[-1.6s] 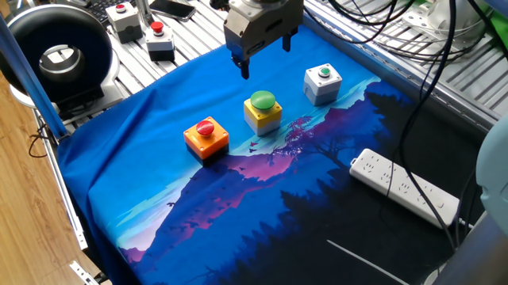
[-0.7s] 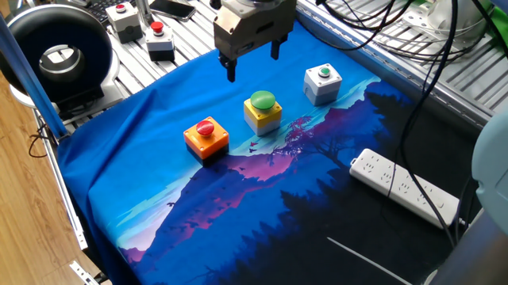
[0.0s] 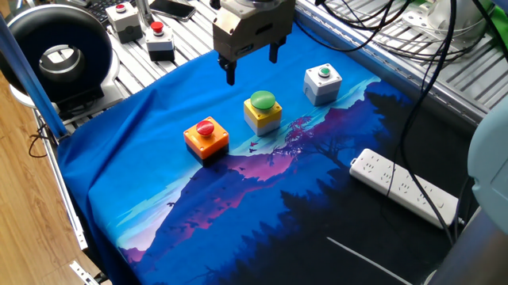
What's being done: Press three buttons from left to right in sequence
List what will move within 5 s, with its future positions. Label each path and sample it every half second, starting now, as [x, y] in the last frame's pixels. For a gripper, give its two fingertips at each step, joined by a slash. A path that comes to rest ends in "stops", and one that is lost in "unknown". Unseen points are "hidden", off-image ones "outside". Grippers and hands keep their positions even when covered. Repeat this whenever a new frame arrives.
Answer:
gripper: [237, 81]/[270, 64] [239, 80]/[273, 63] [257, 71]/[260, 70] [258, 70]/[261, 68] [249, 63]/[251, 62] [248, 63]/[251, 62] [252, 62]/[254, 60] [253, 61]/[255, 59] [250, 62]/[252, 60] [245, 65]/[248, 63] [237, 65]/[240, 64]

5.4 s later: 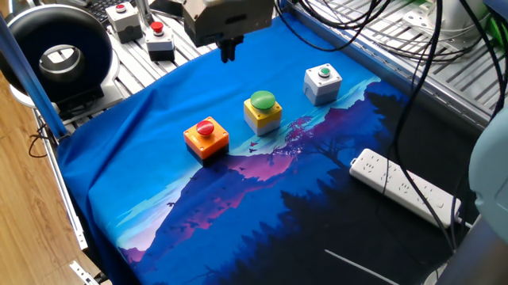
gripper: [229, 61]/[232, 60] [202, 62]/[205, 62] [221, 59]/[223, 58] [248, 52]/[250, 51] [277, 62]/[279, 60] [283, 67]/[285, 65] [284, 66]/[286, 65] [282, 68]/[284, 66] [282, 73]/[285, 72] [286, 73]/[289, 72] [293, 65]/[296, 64]

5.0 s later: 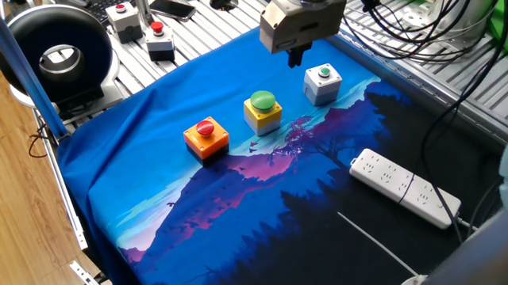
gripper: [293, 65]/[296, 64] [300, 60]/[302, 59] [312, 54]/[314, 53] [317, 53]/[319, 52] [319, 53]/[321, 51] [320, 55]/[322, 53] [321, 57]/[323, 56] [321, 59]/[322, 57] [323, 65]/[325, 64] [332, 71]/[334, 70] [332, 71]/[334, 69]

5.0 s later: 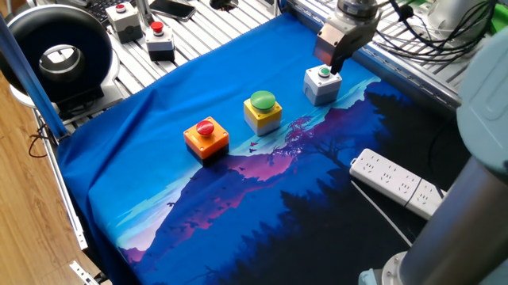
gripper: [332, 71]/[334, 69] [330, 66]/[332, 65] [325, 62]/[327, 61] [321, 63]/[322, 62] [321, 66]/[323, 64] [322, 68]/[323, 67] stops

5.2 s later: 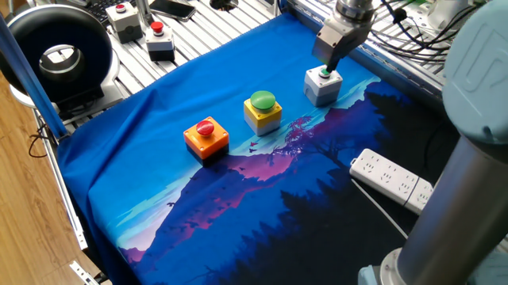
gripper: [327, 68]/[328, 67] [325, 69]/[327, 68] [315, 75]/[317, 74] [311, 80]/[313, 79] [313, 81]/[315, 80] [312, 76]/[314, 75] [306, 77]/[308, 76] [288, 82]/[290, 81] [266, 89]/[269, 88] [263, 93]/[265, 92] [264, 99]/[266, 98]

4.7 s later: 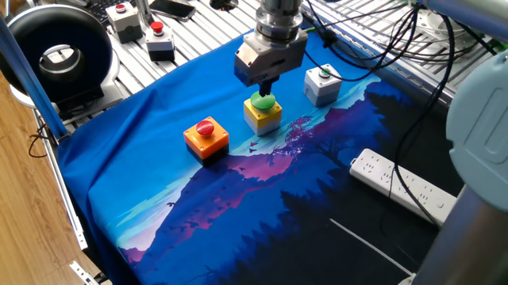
gripper: [263, 93]/[266, 93] [264, 99]/[266, 98] [266, 99]/[268, 98] [269, 90]/[271, 89] [254, 100]/[257, 99] [247, 108]/[250, 108] [248, 110]/[250, 108] [241, 106]/[243, 105] [227, 113]/[230, 112] [215, 119]/[217, 118] [211, 123]/[214, 121]

